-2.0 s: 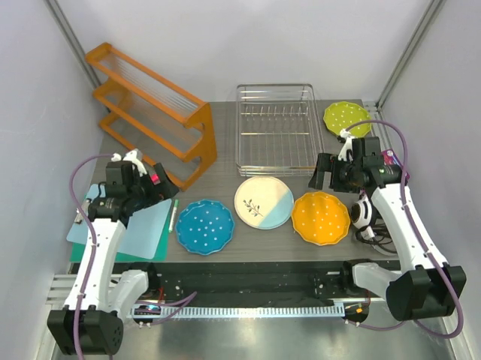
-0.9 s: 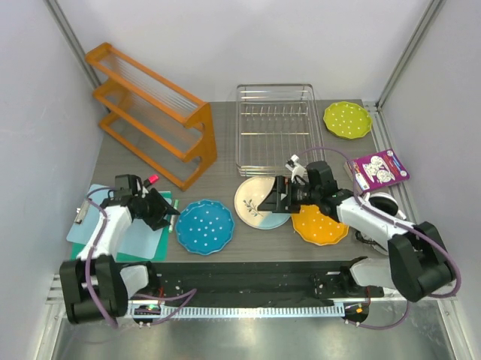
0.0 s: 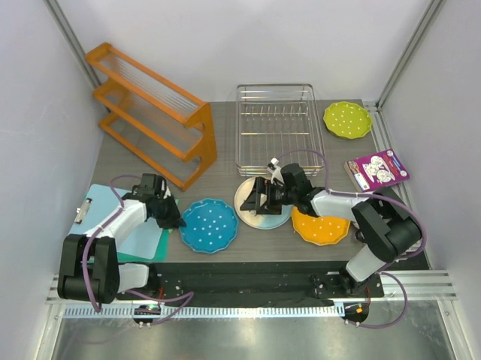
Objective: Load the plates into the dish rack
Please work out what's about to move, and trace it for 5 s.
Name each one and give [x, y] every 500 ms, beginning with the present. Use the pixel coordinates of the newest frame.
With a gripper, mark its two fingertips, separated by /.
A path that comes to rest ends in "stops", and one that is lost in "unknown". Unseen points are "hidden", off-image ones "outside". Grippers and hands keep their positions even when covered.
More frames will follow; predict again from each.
blue polka-dot plate: [209, 226] [213, 215] [221, 224] [217, 224] [213, 223] [218, 216] [258, 145] [290, 98] [325, 94] [321, 93] [313, 92]
robot's left gripper: [182, 226]/[184, 224] [189, 225]/[189, 225] [196, 226]/[196, 226] [192, 225]/[193, 225] [190, 227]/[192, 225] [181, 201]/[194, 201] [154, 175]/[178, 179] [157, 179]/[181, 183] [160, 181]/[183, 186] stops
robot's right gripper: [241, 208]/[256, 212] [235, 209]/[251, 212] [230, 210]/[245, 212] [234, 221]/[240, 220] [233, 217]/[237, 216] [237, 202]/[240, 200] [283, 136]/[287, 135] [312, 92]/[317, 93] [341, 91]/[346, 92] [336, 89]/[341, 89] [326, 86]/[332, 86]

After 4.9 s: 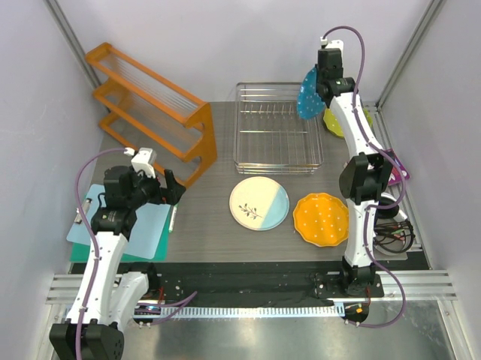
blue polka-dot plate: [313, 92] [312, 93] [313, 93] [316, 93] [313, 97] [305, 110] stops
cream and light blue plate with leaf motif: [259, 203] [259, 203] [259, 203] [259, 203] [259, 203] [259, 203] [259, 203] [260, 203] [260, 203] [251, 209] [236, 219]
robot's left gripper: [161, 183]/[185, 187] [162, 184]/[186, 187] [163, 183]/[186, 187] [164, 185]/[187, 188] [166, 184]/[188, 187] [165, 182]/[187, 186] [188, 188]/[208, 195] [227, 208]/[232, 213] [240, 213]/[241, 213] [231, 220]/[232, 220] [211, 233]/[212, 233]
robot's right gripper: [326, 86]/[331, 86] [327, 86]/[332, 85] [330, 86]/[335, 86] [331, 86]/[336, 86] [329, 86]/[334, 85] [313, 100]/[319, 99] [303, 103]/[330, 97] [276, 175]/[298, 169] [266, 201]/[283, 198] [266, 204]/[283, 202] [264, 205]/[281, 203]

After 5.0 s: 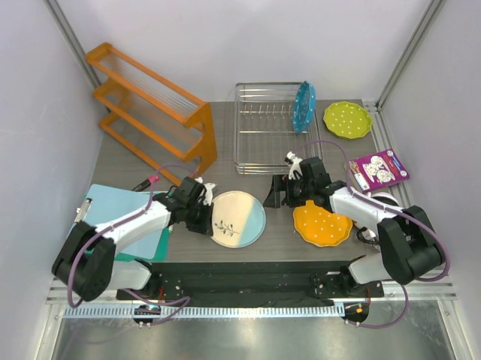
cream and light blue plate with leaf motif: [236, 219] [236, 219] [233, 219] [232, 221] [237, 223] [247, 205] [275, 116] [302, 88] [302, 89] [298, 104] [298, 104]
robot's left gripper: [211, 233]/[212, 233] [199, 225]/[214, 225] [204, 225]/[207, 225] [204, 226]/[205, 226] [209, 228]/[210, 227] [201, 215]/[214, 213] [173, 172]/[195, 175] [166, 175]/[189, 177] [167, 174]/[190, 176] [168, 175]/[192, 178] [180, 177]/[202, 183]
robot's right gripper: [264, 205]/[281, 203] [250, 213]/[266, 210] [246, 213]/[259, 212] [247, 210]/[257, 211] [250, 218]/[256, 220] [253, 209]/[255, 209] [287, 106]/[290, 105] [307, 82]/[312, 82] [305, 83]/[309, 83] [298, 101]/[302, 101] [289, 100]/[315, 97]

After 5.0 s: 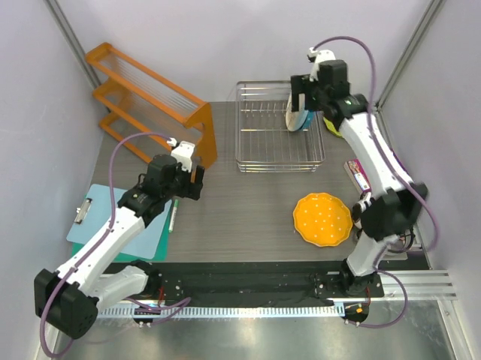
orange polka-dot plate: [322, 220] [322, 220] [322, 220] [277, 229] [256, 228] [254, 228] [255, 228] [255, 226] [256, 225] [271, 200] [285, 103]
robot's left gripper: [180, 176]/[202, 184] [175, 177]/[197, 185] [169, 196]/[190, 196] [170, 203]/[191, 202] [178, 207]/[199, 201] [204, 228]/[220, 222] [228, 223]/[234, 221] [229, 225]/[231, 224] [231, 225]/[232, 225] [207, 185]/[225, 189] [200, 160]/[220, 169]
robot's right gripper: [292, 103]/[319, 98] [314, 210]/[314, 210] [303, 230]/[303, 230] [253, 232]/[253, 232] [250, 224]/[256, 212] [278, 222]/[289, 220] [273, 221]/[282, 224] [269, 218]/[276, 222] [272, 220]/[273, 221] [283, 193]/[286, 192] [302, 94]/[307, 94]

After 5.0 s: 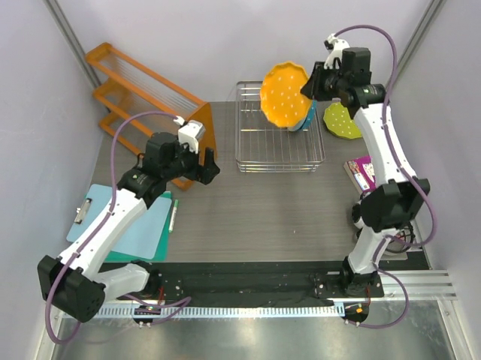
orange polka-dot plate: [286, 94] [295, 86] [288, 92] [286, 95] [284, 101] [286, 106] stops
robot's left gripper: [200, 160]/[219, 169] [196, 166]/[216, 175] [197, 165]/[217, 174] [197, 166]/[217, 176] [194, 167]/[216, 177] [192, 166]/[214, 175] [195, 163]/[217, 174] [199, 160]/[220, 172] [201, 158]/[221, 170] [204, 160]/[222, 171] [204, 155]/[223, 165]
robot's right gripper: [303, 91]/[308, 90] [308, 83]/[314, 84] [293, 82]/[299, 82] [296, 86]/[302, 85] [290, 95]/[296, 94] [285, 109]/[299, 107] [337, 70]/[363, 75] [356, 121]/[371, 129] [357, 118]/[371, 127] [357, 118]/[373, 126] [366, 124]/[370, 127]

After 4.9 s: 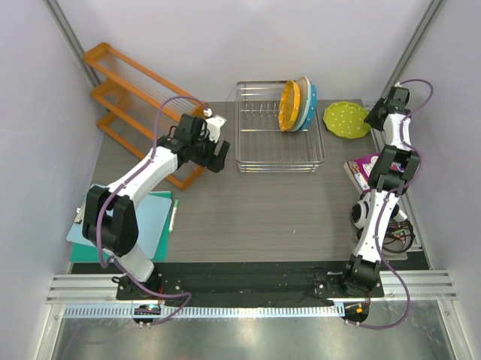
green polka-dot plate: [347, 120] [345, 116] [342, 118] [353, 114] [357, 118] [347, 131] [330, 138] [320, 138] [314, 146] [312, 148] [318, 147]
robot's left gripper: [204, 156]/[223, 166] [204, 154]/[223, 164] [204, 153]/[223, 164] [202, 153]/[221, 165] [205, 136]/[226, 148] [258, 134]/[269, 128] [296, 132]/[305, 127] [301, 138]/[307, 135] [296, 147]/[298, 145] [295, 147]/[297, 145] [290, 146]/[298, 140]
robot's right gripper: [365, 122]/[371, 126] [364, 126]/[364, 126] [361, 130]/[361, 131] [372, 126]/[372, 127] [380, 131]/[380, 132] [371, 144]/[372, 145] [357, 146]/[357, 146] [347, 146]/[348, 146] [335, 146]/[343, 151] [325, 145]/[331, 151] [335, 145]/[337, 148]

